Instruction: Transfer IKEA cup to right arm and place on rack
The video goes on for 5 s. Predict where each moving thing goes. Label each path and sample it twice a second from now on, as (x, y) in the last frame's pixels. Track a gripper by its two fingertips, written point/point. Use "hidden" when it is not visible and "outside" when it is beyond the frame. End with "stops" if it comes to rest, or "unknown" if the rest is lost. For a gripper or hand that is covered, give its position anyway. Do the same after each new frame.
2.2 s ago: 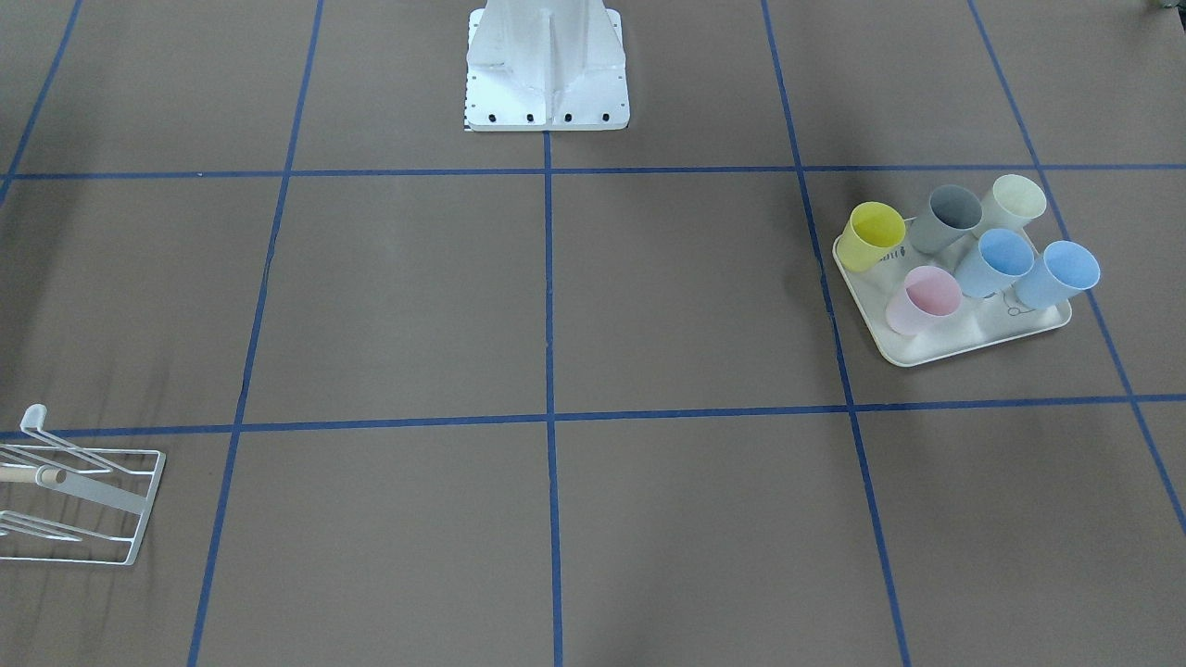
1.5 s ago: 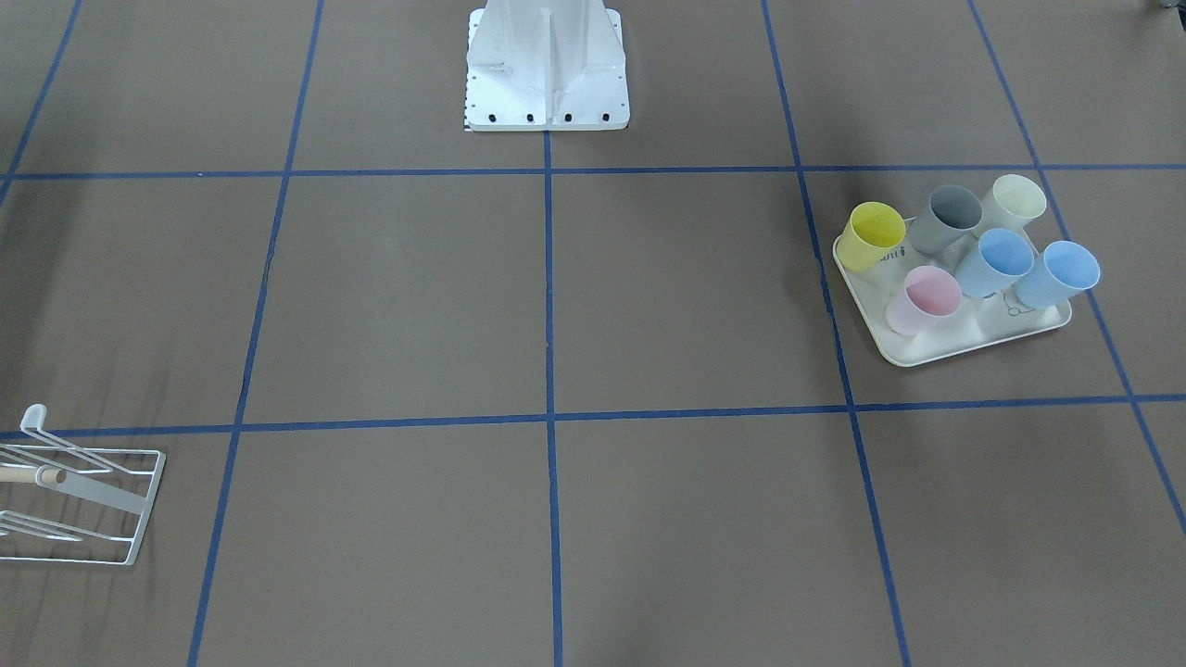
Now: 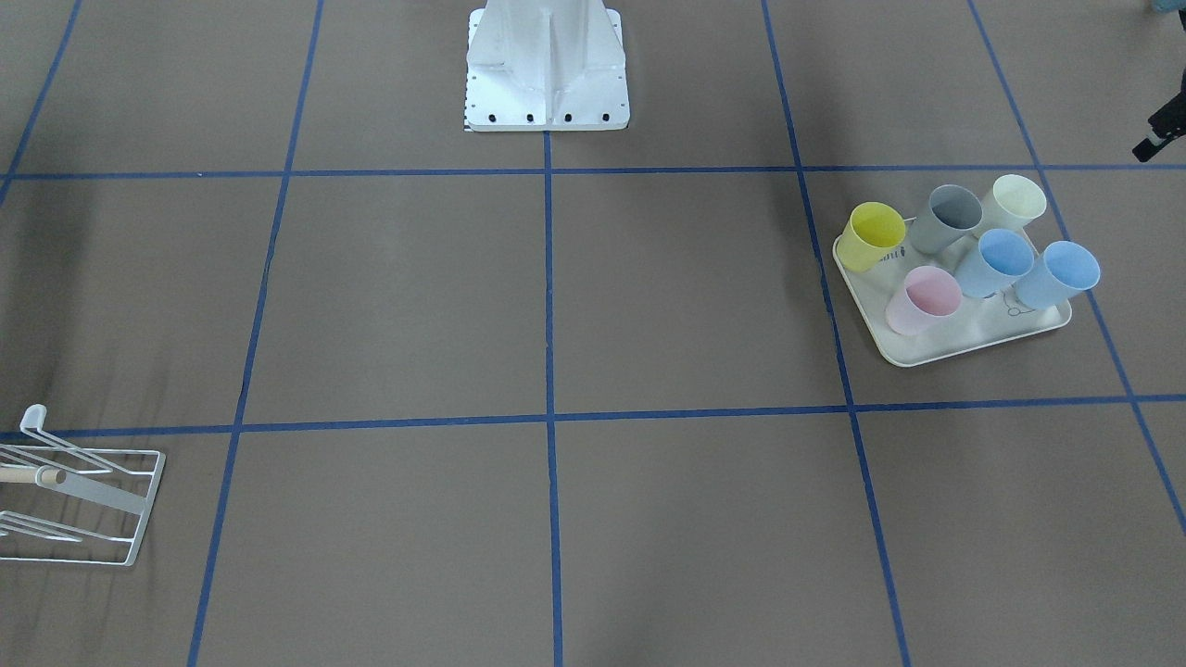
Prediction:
white cup: (1010, 204) (1010, 204) (1010, 204) (1010, 204) (1010, 204) (1014, 198) (1038, 173) (1076, 140) (1067, 189) (1057, 237) (1032, 281)
robot's left gripper: (1157, 145)/(1105, 150) (1123, 165)/(1069, 173) (1072, 192)/(1018, 197) (1056, 195)/(1009, 199) (1050, 197)/(1012, 200) (1029, 197)/(1027, 197) (1066, 174)/(1065, 174) (1104, 131)/(1103, 132) (1146, 128)/(1144, 129) (1158, 192)/(1156, 193) (1056, 266)/(1055, 266)
robot's right gripper: outside outside outside outside outside outside outside outside (20, 309)/outside (165, 334)/(80, 350) (304, 352)/(232, 368)

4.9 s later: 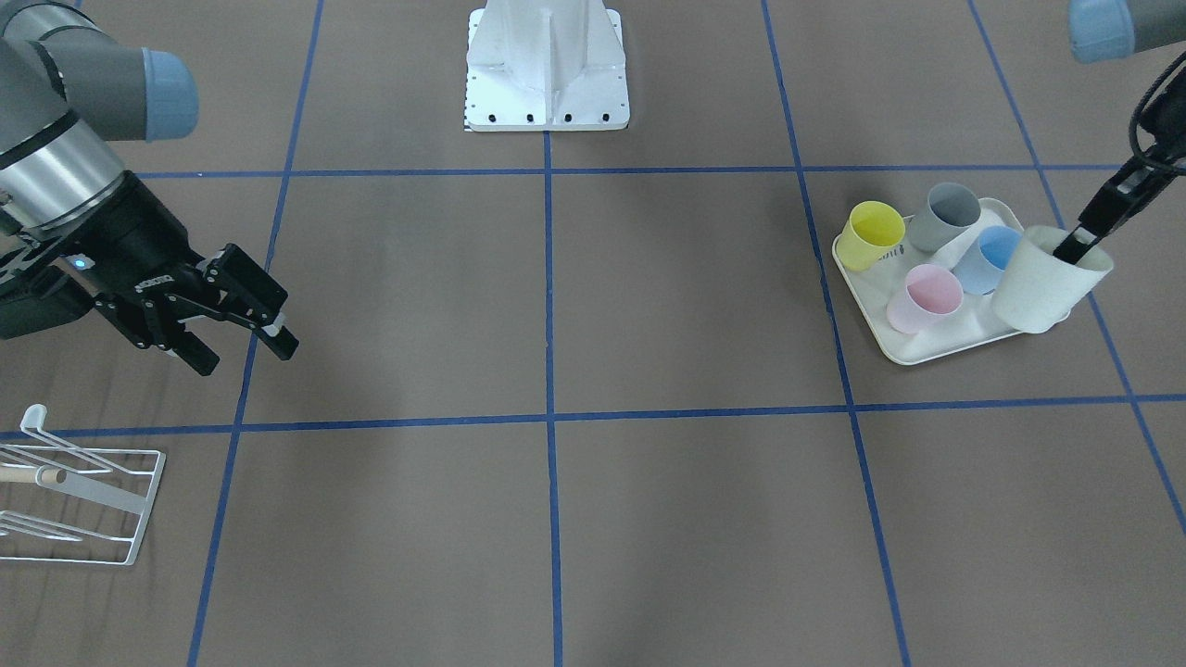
white cup: (1049, 280) (910, 291) (783, 289) (693, 247) (634, 223) (605, 217) (577, 212) (561, 207) (554, 204) (522, 216) (427, 265)
robot's left gripper: (1071, 259)/(1070, 259) (914, 299)/(914, 299) (734, 256)/(734, 256) (665, 228)/(666, 227) (613, 237)/(614, 236) (580, 232)/(581, 231) (554, 217)/(555, 216) (536, 205)/(537, 204) (531, 202)/(532, 202) (528, 200)/(539, 189) (555, 199)/(586, 172)
robot's right gripper: (289, 352)/(215, 368) (395, 336)/(336, 350) (458, 277)/(419, 302) (507, 217)/(478, 251) (538, 199)/(507, 235) (548, 197)/(517, 233) (551, 199)/(520, 235) (556, 198)/(525, 234) (559, 198)/(529, 232) (558, 209)/(534, 235) (500, 227)/(481, 256)

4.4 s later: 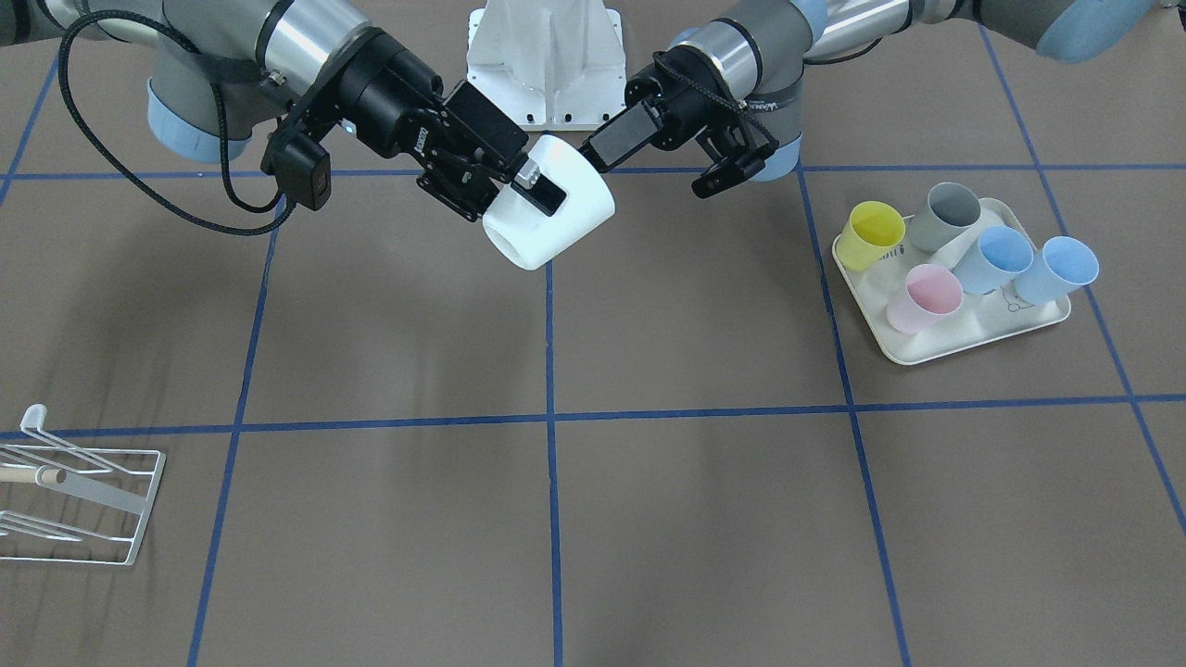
white cup: (549, 202) (454, 251) (359, 301) (212, 372) (41, 454) hidden hidden hidden hidden hidden hidden
robot's left gripper: (530, 199)/(532, 197) (542, 198)/(570, 173) (600, 210)/(622, 170) (712, 229)/(711, 180) (925, 251)/(909, 223) (1080, 234)/(1046, 213) (1098, 229)/(1061, 208) stops
robot's right gripper: (560, 208)/(535, 235) (533, 214)/(512, 242) (392, 285)/(372, 316) (225, 389)/(183, 409) (46, 468)/outside outside outside outside outside outside outside

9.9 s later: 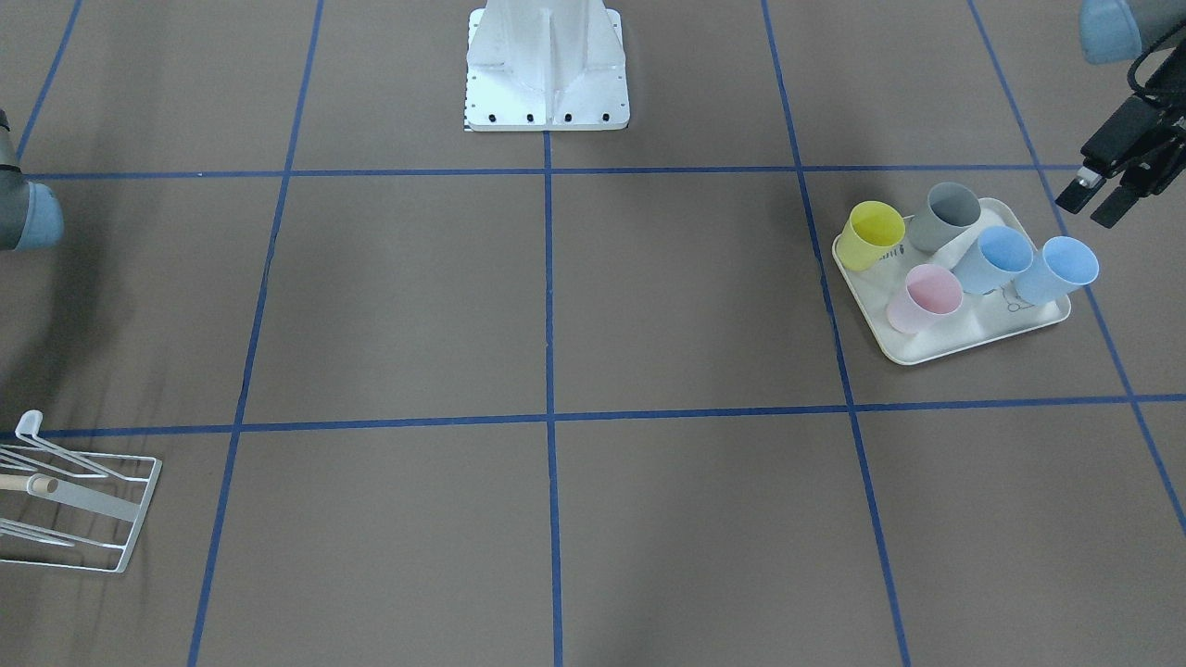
robot's left gripper: (1097, 227)/(1062, 213) (1098, 228)/(1063, 214) (1097, 229)/(1063, 215) (1097, 234)/(1062, 221) (1101, 239)/(1066, 228) (1144, 239)/(1100, 229) (1103, 206)/(1057, 199) (1081, 168)/(1028, 164) (1063, 159)/(1008, 165) (1038, 169)/(983, 182) (1034, 184)/(980, 199)
robot's right gripper: outside outside outside outside outside outside outside outside outside (11, 425)/outside (17, 424)/outside

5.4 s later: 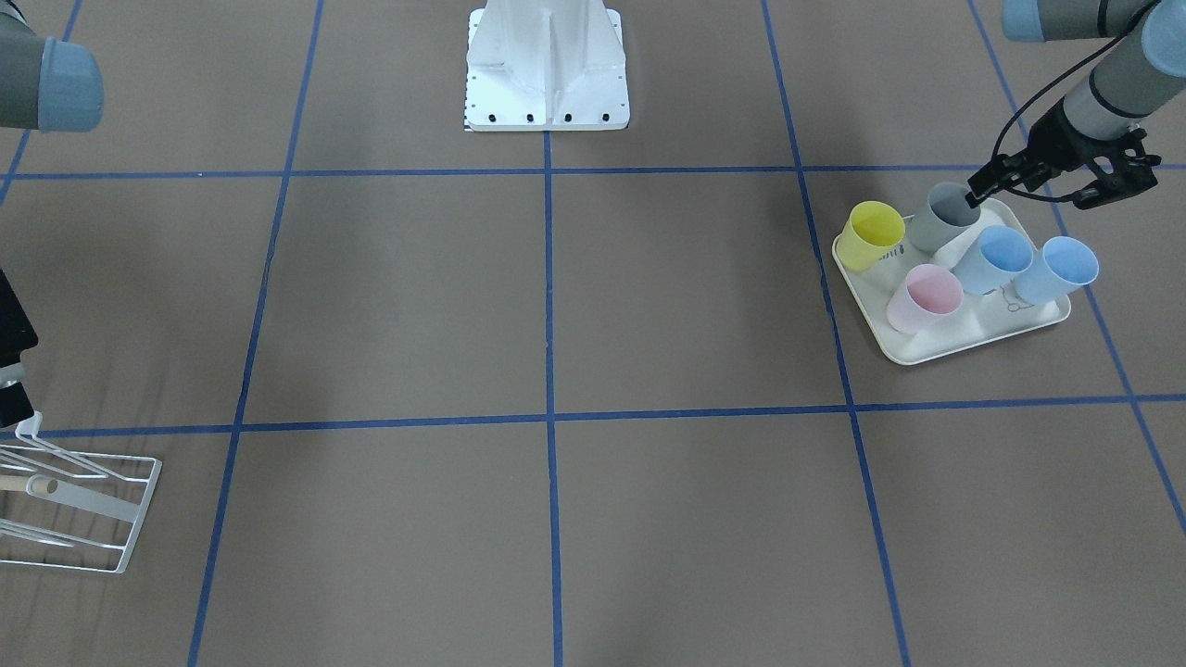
grey cup: (943, 217) (943, 217) (943, 217) (944, 216) (957, 204) (970, 179) (981, 129) (950, 147) (914, 172) (861, 221) (802, 278)
robot's left gripper: (1019, 191)/(964, 205) (1007, 191)/(952, 204) (997, 190)/(945, 203) (979, 198)/(951, 205) (967, 202)/(964, 202) (999, 171)/(996, 172) (1007, 116)/(1005, 117) (982, 112)/(979, 113) (950, 141)/(947, 142) (883, 207)/(880, 207) (813, 268)/(811, 268)
robot's right gripper: (16, 425)/outside (14, 426)/outside (15, 426)/outside (13, 422)/outside (10, 422)/outside (9, 423)/outside (18, 421)/outside (34, 406)/outside (45, 395)/outside (99, 382)/(34, 401) (237, 353)/(192, 372)

